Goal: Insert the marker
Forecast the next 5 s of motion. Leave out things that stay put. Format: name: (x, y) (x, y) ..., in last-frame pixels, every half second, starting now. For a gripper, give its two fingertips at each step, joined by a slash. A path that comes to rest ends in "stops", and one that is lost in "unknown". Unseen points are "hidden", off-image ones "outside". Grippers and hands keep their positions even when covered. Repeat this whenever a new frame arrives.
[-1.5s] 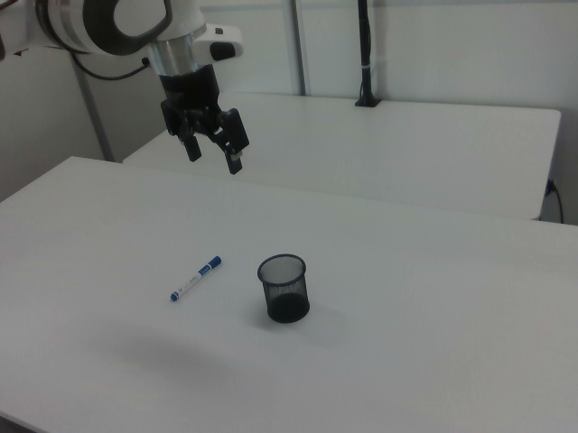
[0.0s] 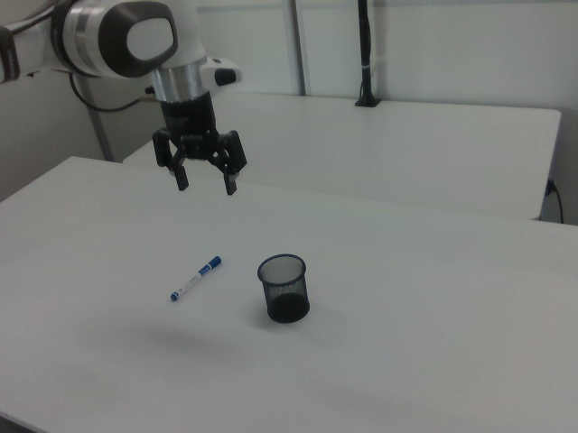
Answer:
blue and white marker: (196, 279) (196, 279) (196, 279) (196, 279) (196, 277) (202, 253) (222, 227) (253, 218) (269, 235) (284, 252) (288, 270)
gripper: (232, 192)/(188, 189) (230, 227)/(195, 220) (234, 255)/(207, 247) (232, 263)/(216, 256) (222, 268)/(209, 262) (217, 262)/(213, 260) (237, 204)/(232, 202) (283, 197)/(277, 196) (298, 209)/(291, 208) (300, 226)/(294, 225) (306, 231)/(294, 229)

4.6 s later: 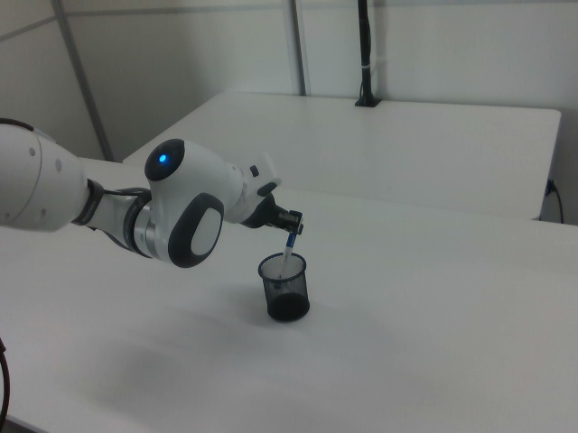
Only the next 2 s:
blue and white marker: (287, 255) (289, 274) (289, 280) stops
gripper: (300, 229)/(293, 228) (311, 230)/(293, 226) (312, 213)/(276, 205) (263, 186)/(226, 173) (207, 181)/(170, 168)

